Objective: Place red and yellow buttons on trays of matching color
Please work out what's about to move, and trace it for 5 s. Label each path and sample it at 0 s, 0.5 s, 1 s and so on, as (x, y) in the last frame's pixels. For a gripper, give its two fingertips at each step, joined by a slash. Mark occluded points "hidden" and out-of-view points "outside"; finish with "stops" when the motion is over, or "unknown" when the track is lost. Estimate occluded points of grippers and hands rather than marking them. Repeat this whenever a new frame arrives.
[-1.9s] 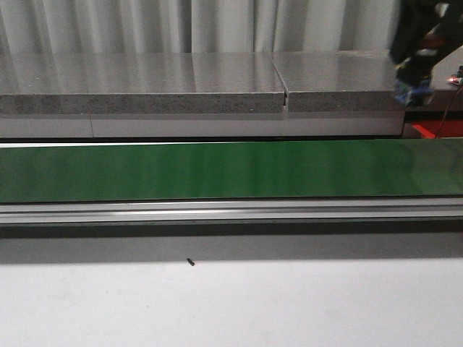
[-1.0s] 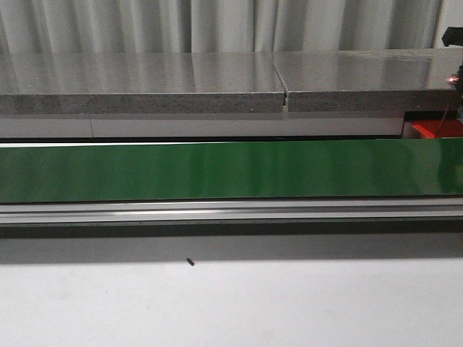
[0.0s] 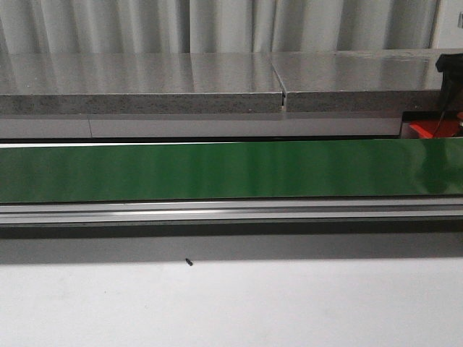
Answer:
robot's right gripper: (451, 105)/outside outside outside outside outside outside outside stops

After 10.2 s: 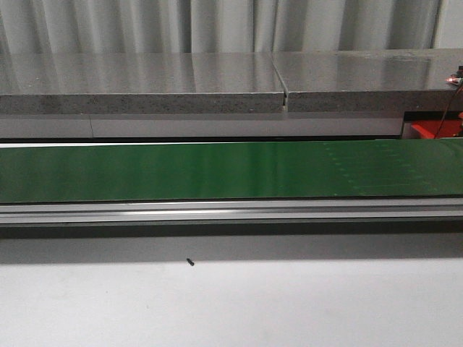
red push button: hidden hidden hidden hidden (11, 150) (39, 150) (65, 150) (91, 149) (119, 149) (147, 148) (176, 147)

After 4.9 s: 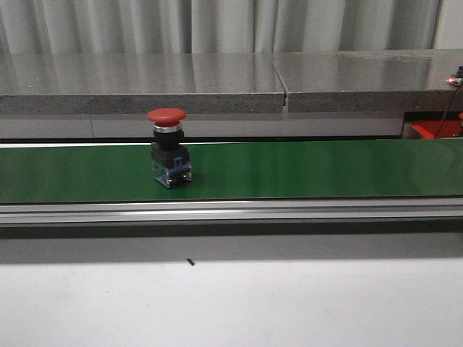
red push button: (170, 147) (200, 147) (227, 147) (254, 146) (284, 146) (311, 145) (340, 144) (367, 144) (396, 143) (425, 138) hidden
yellow push button: hidden hidden hidden (7, 147) (33, 146) (60, 145) (87, 145) (114, 145) (141, 144) (169, 143) (198, 143)
robot's right gripper: outside outside outside outside outside outside outside (426, 43)/outside (404, 100)/(448, 92) (412, 123)/(437, 120) outside

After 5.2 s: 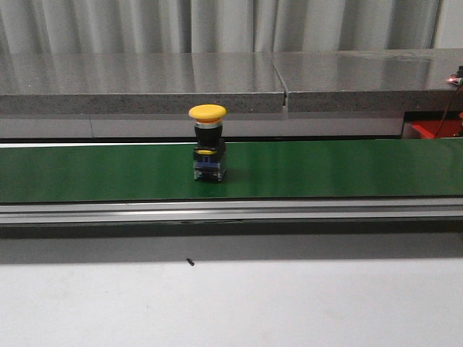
yellow push button: (209, 143) (238, 142) (265, 142) (294, 142) (321, 141) (351, 140) (378, 140) (407, 139) (435, 138) hidden hidden
robot's right gripper: outside outside outside outside outside outside outside outside outside (444, 104)/outside (455, 115)/outside

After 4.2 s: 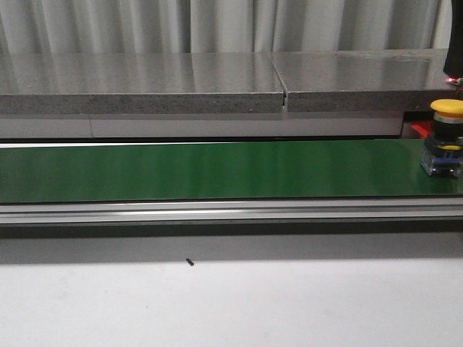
robot's right gripper: outside (445, 117)/outside outside outside outside outside outside outside outside outside outside

